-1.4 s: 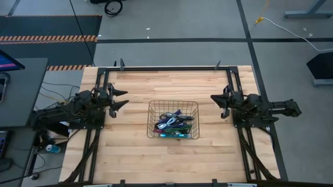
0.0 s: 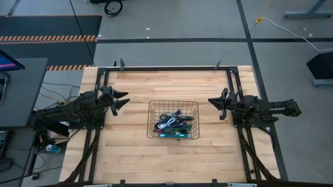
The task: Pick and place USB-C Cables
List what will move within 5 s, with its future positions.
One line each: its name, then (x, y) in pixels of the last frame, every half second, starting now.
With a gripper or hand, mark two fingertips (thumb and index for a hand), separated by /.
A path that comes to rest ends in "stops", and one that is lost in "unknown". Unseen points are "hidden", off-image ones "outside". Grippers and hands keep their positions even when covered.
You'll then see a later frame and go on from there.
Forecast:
robot's left gripper: (128, 93)/(130, 99) (130, 102)/(131, 109) (130, 99)/(131, 106) (130, 109)/(130, 112) (129, 112)/(129, 113) (130, 111)/(130, 111) (132, 110)/(132, 110) stops
robot's right gripper: (208, 99)/(208, 98) (208, 101)/(208, 101) (208, 101)/(208, 101) (208, 101)/(208, 101) (210, 105)/(210, 105) (207, 110)/(207, 110) (207, 106)/(207, 106) (207, 105)/(207, 105) (207, 109)/(207, 109) stops

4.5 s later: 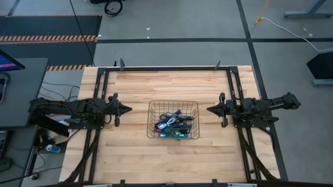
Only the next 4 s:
black computer mouse: (3, 165) (3, 165) (3, 165) (5, 165) (8, 165) (12, 168) (10, 169) stops
human hand: outside outside outside outside (0, 169)/(9, 165) (0, 171)/(6, 164) (0, 172)/(4, 165) stops

